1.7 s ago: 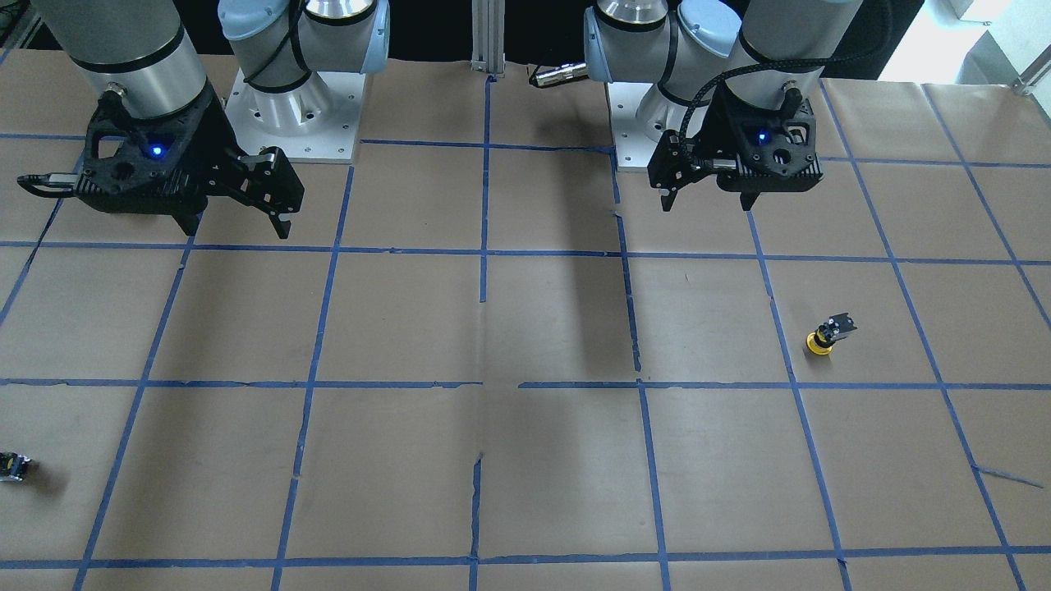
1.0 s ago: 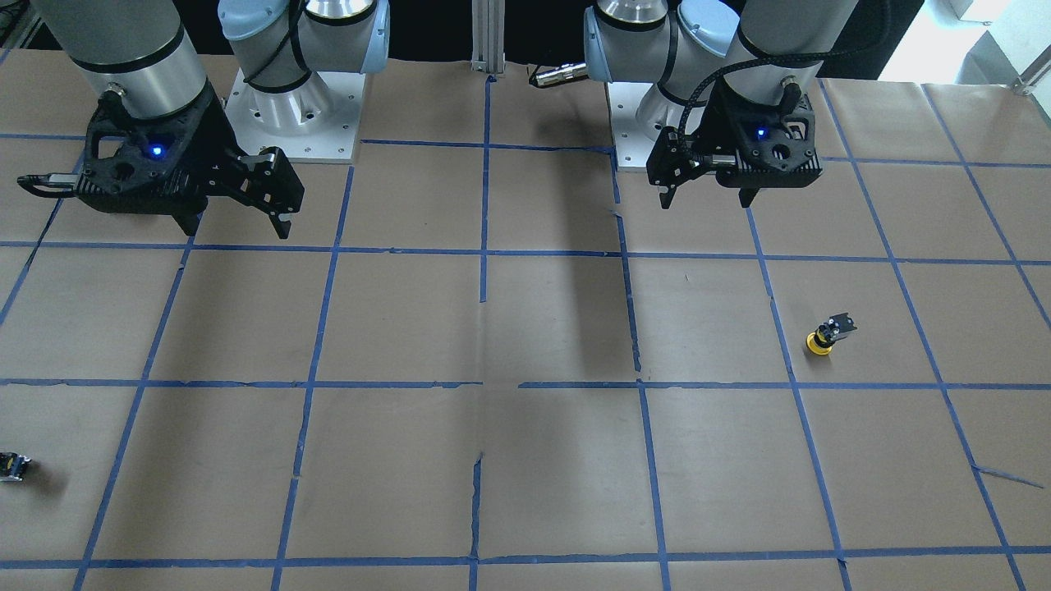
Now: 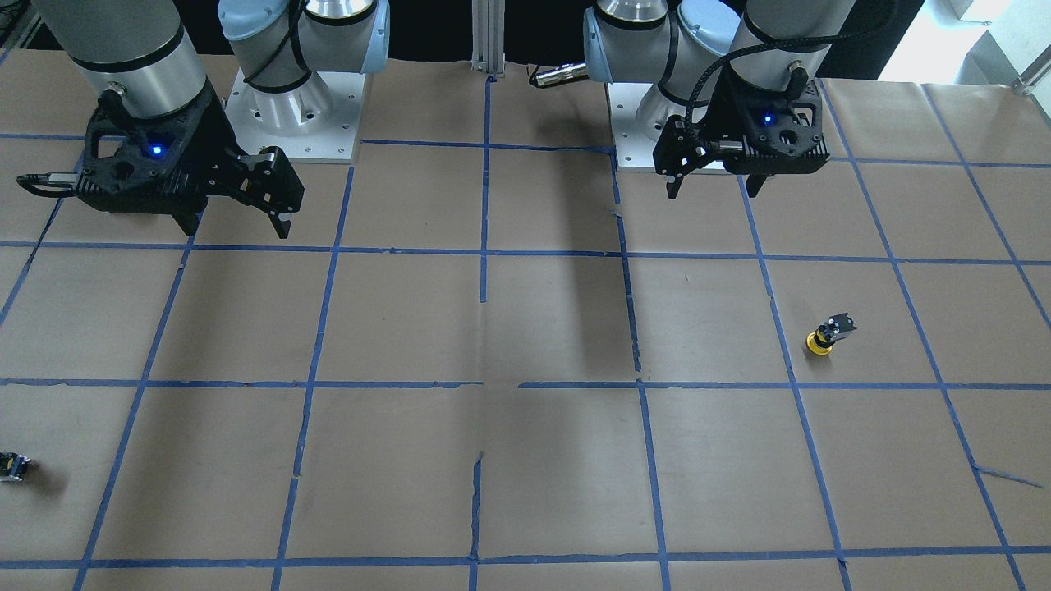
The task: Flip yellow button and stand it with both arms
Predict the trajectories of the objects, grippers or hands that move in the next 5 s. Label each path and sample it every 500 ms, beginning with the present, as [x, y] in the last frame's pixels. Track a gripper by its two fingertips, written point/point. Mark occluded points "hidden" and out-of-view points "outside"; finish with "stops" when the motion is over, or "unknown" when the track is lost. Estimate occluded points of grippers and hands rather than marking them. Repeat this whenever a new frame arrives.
yellow push button: [831, 333] [831, 333] [831, 333] [831, 333] [831, 333] [831, 333] [831, 332] [830, 330] [829, 329] [781, 331] [663, 307]
robot's left gripper: [750, 198]/[679, 200] [790, 228]/[722, 236] [876, 260]/[815, 269] [880, 295]/[831, 308] [858, 308]/[813, 323] [851, 313]/[809, 328] [846, 314]/[811, 327] [847, 312]/[818, 322] [841, 309]/[821, 315] [811, 309]/[794, 317] [691, 294]/[679, 303]

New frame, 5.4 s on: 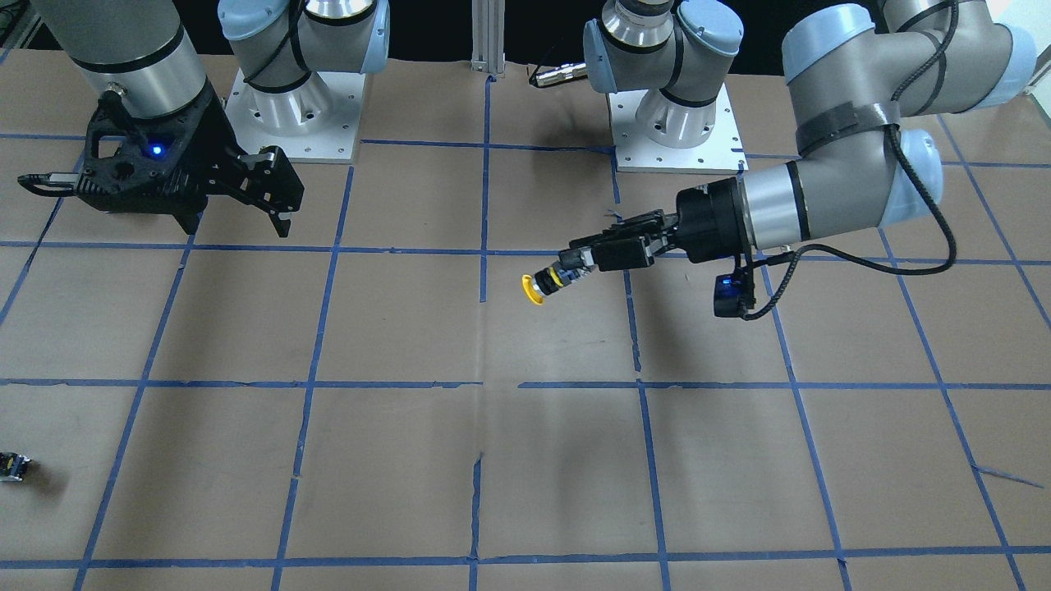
yellow push button: [550, 279] [485, 225] [452, 199] [448, 196] [447, 196] [447, 196] [447, 197] [433, 186] [418, 174] [408, 168] [406, 166]
robot's left gripper: [579, 254]/[570, 263] [500, 194]/[494, 203] [475, 167]/[470, 176] [473, 166]/[469, 174] [475, 172]/[471, 180] [476, 174]/[471, 183] [472, 167]/[467, 175] [450, 151]/[443, 157] [446, 148]/[439, 154] [439, 143]/[432, 149] [435, 140]/[427, 146]
robot's right gripper: [282, 231]/[199, 228] [281, 231]/[198, 228] [282, 231]/[199, 228] [282, 231]/[199, 228] [282, 231]/[198, 228] [275, 233]/[192, 229] [264, 229]/[185, 226] [284, 209]/[246, 205] [288, 186]/[283, 167] [291, 191]/[292, 167] [296, 191]/[303, 159]

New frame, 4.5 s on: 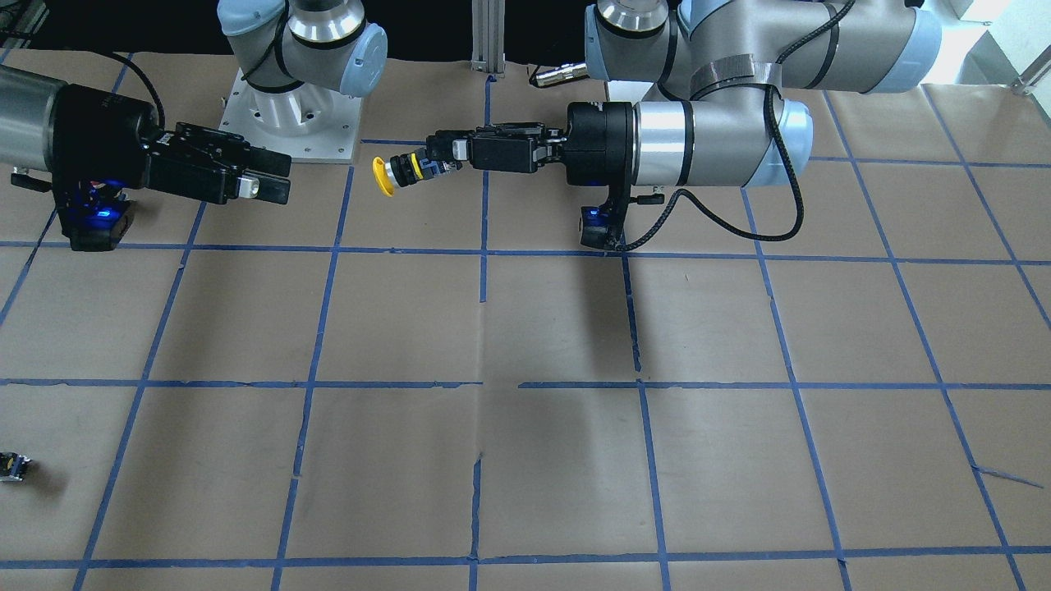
yellow push button: [407, 167] [406, 166] [404, 165] [404, 164] [404, 164] [404, 163] [404, 161] [403, 161] [375, 174] [317, 204] [208, 248]
robot's left gripper: [439, 143]/[431, 149] [435, 140]/[427, 146] [435, 141]/[426, 146] [435, 141]/[427, 147] [435, 141]/[427, 146] [435, 141]/[427, 146] [435, 140]/[427, 145] [437, 140]/[429, 146] [461, 138]/[446, 151] [563, 209]/[541, 225] [693, 248]/[647, 266]
robot's right gripper: [291, 191]/[292, 167] [296, 191]/[304, 158] [300, 184]/[319, 140] [332, 177]/[344, 134] [379, 173]/[380, 131] [401, 169]/[399, 138] [403, 166]/[401, 142] [402, 166]/[402, 145] [386, 175]/[386, 157] [311, 207]/[302, 195] [211, 254]/[191, 245]

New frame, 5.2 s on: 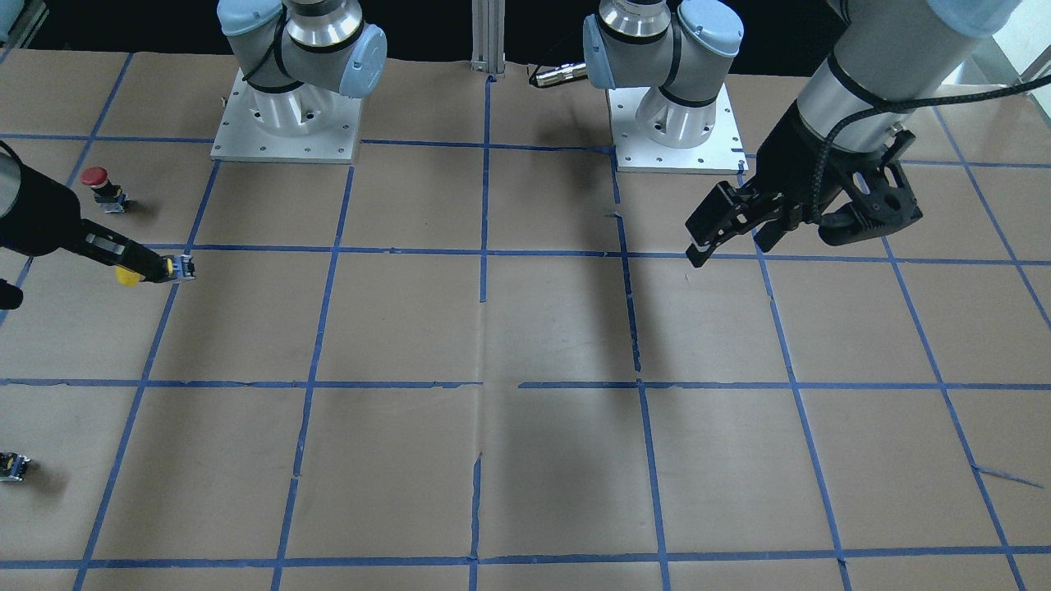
yellow push button: [156, 269] [77, 296] [31, 315] [16, 326] [26, 317] [37, 309] [46, 302] stops
robot's left gripper: [754, 246]/[694, 260] [785, 222]/[715, 230] [776, 215]/[703, 218] [783, 208]/[707, 212] [784, 201]/[708, 206] [790, 194]/[714, 199] [787, 194]/[712, 199] [777, 195]/[703, 200] stops
robot's right gripper: [156, 271]/[132, 262] [59, 303]/[34, 292] outside [18, 325]/outside [39, 298]/[18, 283] [58, 292]/[38, 278] [52, 302]/[32, 288] [52, 304]/[31, 290] [58, 305]/[15, 276] [9, 298]/outside [22, 266]/outside

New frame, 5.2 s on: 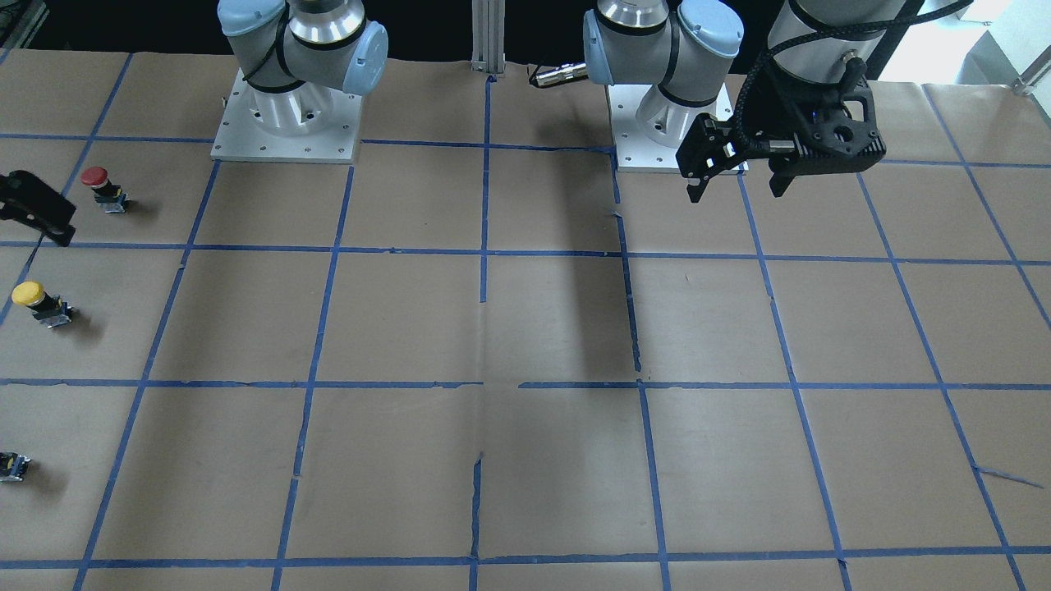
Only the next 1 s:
robot's right gripper: [66, 239]/outside [208, 184]/[113, 173] [256, 185]/[165, 174]

